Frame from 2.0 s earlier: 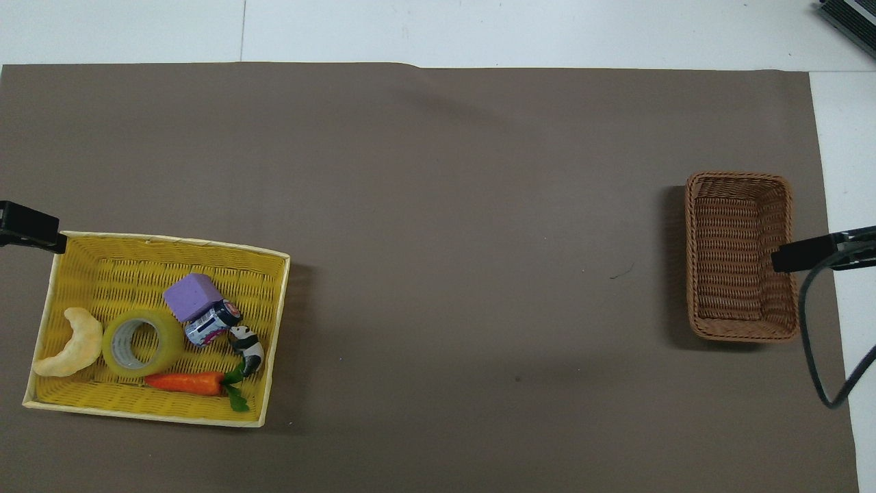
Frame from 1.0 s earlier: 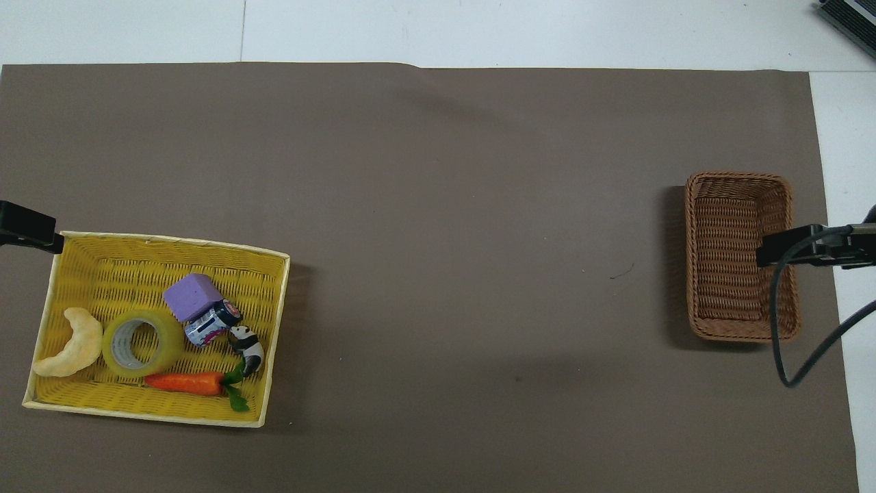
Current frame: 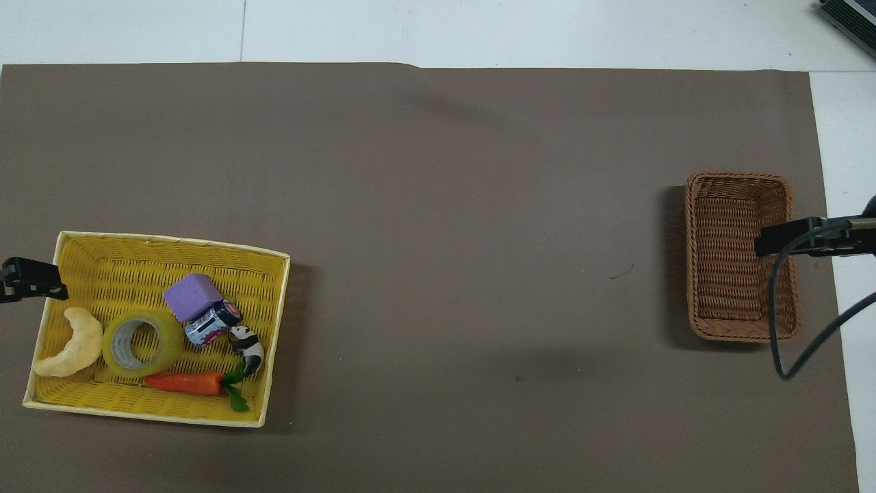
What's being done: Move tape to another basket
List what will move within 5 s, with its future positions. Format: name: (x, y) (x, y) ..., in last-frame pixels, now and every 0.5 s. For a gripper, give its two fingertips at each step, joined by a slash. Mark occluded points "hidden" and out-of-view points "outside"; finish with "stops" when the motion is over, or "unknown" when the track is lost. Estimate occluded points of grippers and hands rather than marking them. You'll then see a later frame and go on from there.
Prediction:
yellow tape roll: (142, 342) (142, 342) (142, 342) (142, 342) (138, 340) (101, 312) (122, 263) (259, 254) (384, 273) (466, 286) (488, 284)
robot's left gripper: (58, 292)/outside (95, 321)/(35, 348) (122, 334)/(72, 360) (121, 351)/(109, 357) (112, 351)/(101, 356) (69, 321)/(54, 327) (87, 267)/(71, 272) (230, 260)/(217, 265) (353, 280)/(340, 284) (434, 293)/(420, 297) (455, 290)/(441, 294)
robot's right gripper: (838, 246)/(761, 246) (838, 246)/(760, 246) (849, 246)/(771, 246) (849, 244)/(772, 248) (848, 245)/(771, 250) (771, 265)/(710, 268) (677, 274)/(627, 264) (570, 268)/(530, 243) (501, 265)/(468, 232) (514, 281)/(480, 255) (546, 278)/(518, 251)

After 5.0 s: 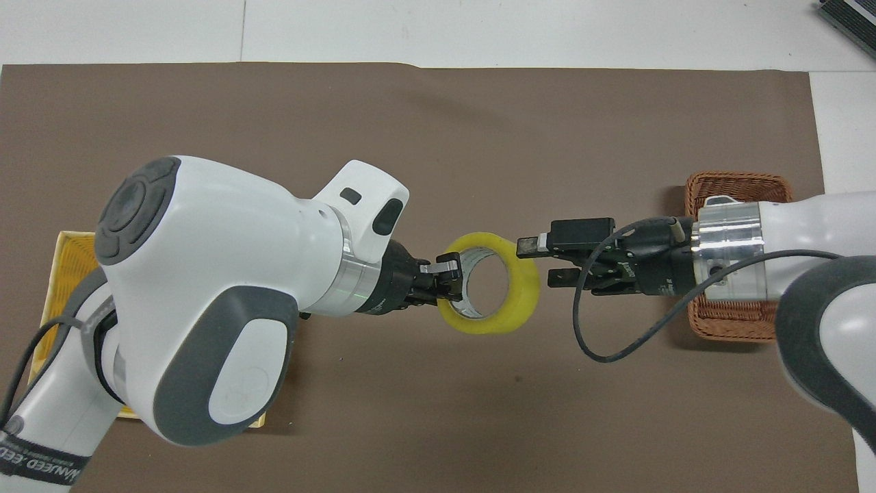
yellow tape roll: (489, 283) (493, 296) (510, 287) (528, 295) (561, 300) (628, 292) (731, 257) (766, 240) (781, 222) (782, 207) (763, 199)
robot's left gripper: (455, 290)/(441, 294) (457, 302)/(443, 305) (476, 290)/(462, 294) (493, 301)/(478, 306) (497, 278)/(449, 296) (410, 250)/(353, 282) (277, 220)/(222, 256) (149, 216)/(81, 232) (89, 250)/(7, 248) (59, 253)/outside (75, 248)/outside
robot's right gripper: (547, 277)/(519, 250) (548, 272)/(521, 245) (537, 297)/(505, 274) (540, 303)/(521, 296) (549, 301)/(547, 300) (608, 291)/(608, 291) (718, 255)/(718, 255) (757, 241)/(757, 241) (768, 232)/(768, 232) (782, 216)/(782, 216) (768, 197)/(768, 197)

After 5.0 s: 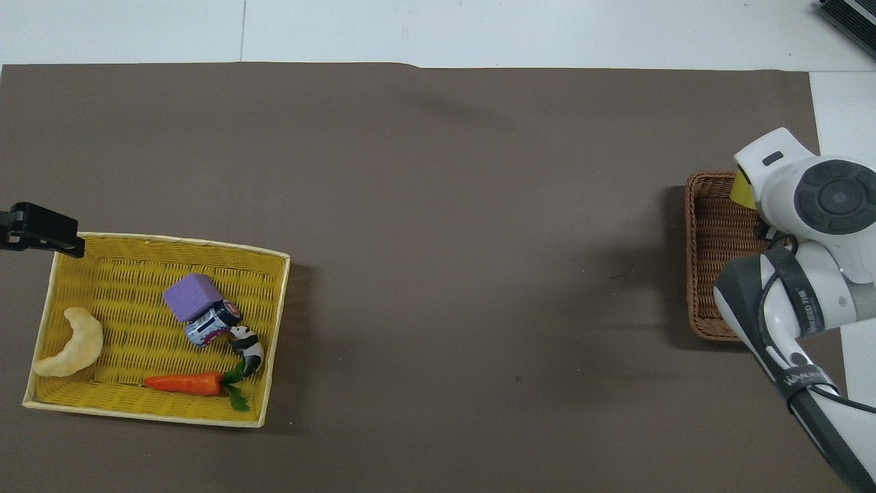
yellow tape roll: (762, 199) (747, 208) (736, 220) (731, 231) (731, 240) stops
robot's right gripper: (767, 196)/(767, 196) (751, 204)/(751, 204) (736, 224)/(736, 225) (737, 218)/(729, 246) (735, 223)/(717, 268) (738, 237)/(706, 271) (739, 241)/(696, 249) (715, 231)/(661, 229) (768, 239)/(702, 235) (835, 250)/(758, 246) (865, 251)/(786, 251)

